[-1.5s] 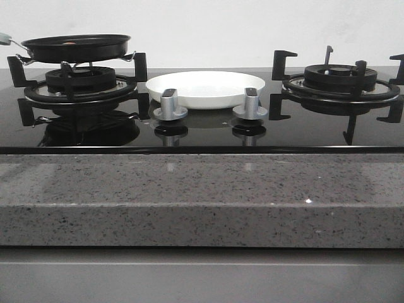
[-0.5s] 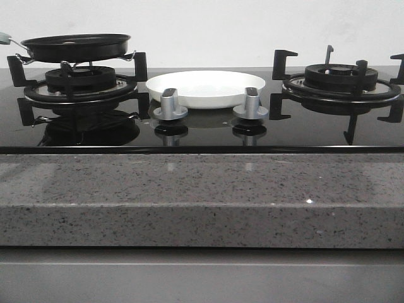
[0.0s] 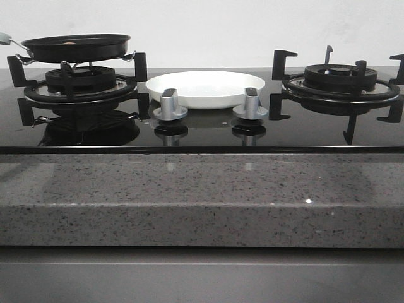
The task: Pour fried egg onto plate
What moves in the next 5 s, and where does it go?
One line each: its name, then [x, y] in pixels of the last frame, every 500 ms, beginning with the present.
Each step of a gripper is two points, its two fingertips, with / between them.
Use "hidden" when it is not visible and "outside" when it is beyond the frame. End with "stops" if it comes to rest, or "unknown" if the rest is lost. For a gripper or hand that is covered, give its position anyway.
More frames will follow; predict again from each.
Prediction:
white plate: [205, 89] [205, 89] [205, 89] [205, 89] [205, 89] [205, 89] [205, 89] [205, 89] [203, 84] [201, 79] [208, 85]
robot's right gripper: outside outside outside outside outside [295, 17]/[316, 22] [266, 64]/[284, 69] [258, 80]/[275, 85] [263, 86]/[266, 86] [259, 40]/[261, 40] [274, 22]/[276, 22]

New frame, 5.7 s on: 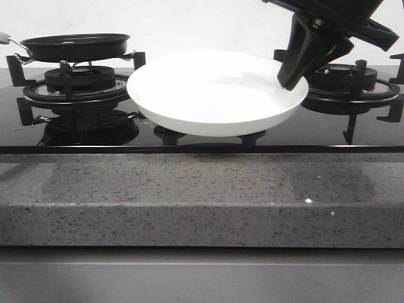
black frying pan: [74, 48] [74, 48] [74, 48] [74, 48] [74, 48] [74, 48] [74, 48] [75, 47] [76, 41] [101, 19] [155, 9]
fried egg: [71, 45] [71, 45] [71, 45] [71, 45] [71, 45] [71, 45] [71, 45] [71, 45] [73, 40] [99, 19] [151, 10]

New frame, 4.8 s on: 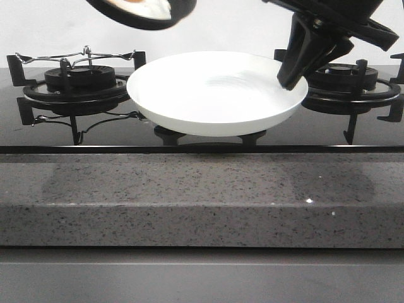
black frying pan: [140, 5] [183, 15] [191, 17] [161, 10] [112, 11] [97, 27] [81, 42] [74, 48] stops
fried egg: [139, 5] [173, 18] [200, 49] [224, 86] stops

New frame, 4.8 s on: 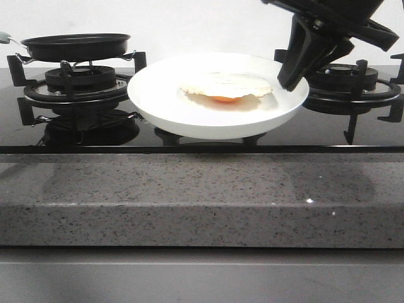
white plate: [218, 95] [217, 94] [215, 88] [213, 82] [211, 80] [210, 85] [209, 89] stops
fried egg: [226, 86] [225, 86] [222, 82] [220, 78] [217, 78] [215, 83] [214, 86] stops
robot's right gripper: [291, 77]/[293, 77] [291, 77]/[293, 77] [279, 21]/[281, 21] [268, 36]/[269, 36] [268, 74]/[275, 76] [284, 33]/[304, 39] outside outside outside outside outside

